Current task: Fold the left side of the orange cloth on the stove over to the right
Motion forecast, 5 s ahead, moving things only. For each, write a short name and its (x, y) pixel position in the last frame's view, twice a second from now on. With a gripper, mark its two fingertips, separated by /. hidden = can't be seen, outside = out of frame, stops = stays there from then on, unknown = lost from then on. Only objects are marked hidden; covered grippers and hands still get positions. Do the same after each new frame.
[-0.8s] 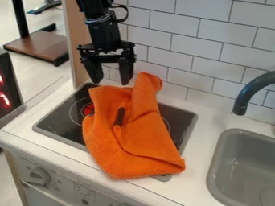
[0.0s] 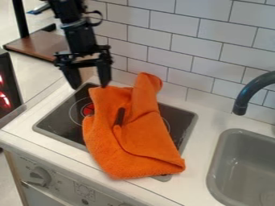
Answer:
orange cloth: (130, 131) (130, 131) (130, 131) (131, 131) (131, 130) (132, 130) (130, 128) (127, 126) (130, 125) (136, 132) (138, 133)
black robot gripper: (76, 89)/(104, 87) (56, 96)/(84, 97) (51, 114)/(78, 115) (62, 122)/(87, 123) (75, 123)/(90, 124) (82, 123)/(90, 123) (83, 119)/(88, 118) (81, 105)/(85, 104) (92, 99)/(97, 98) (131, 115)/(136, 115) (141, 129)/(146, 129)

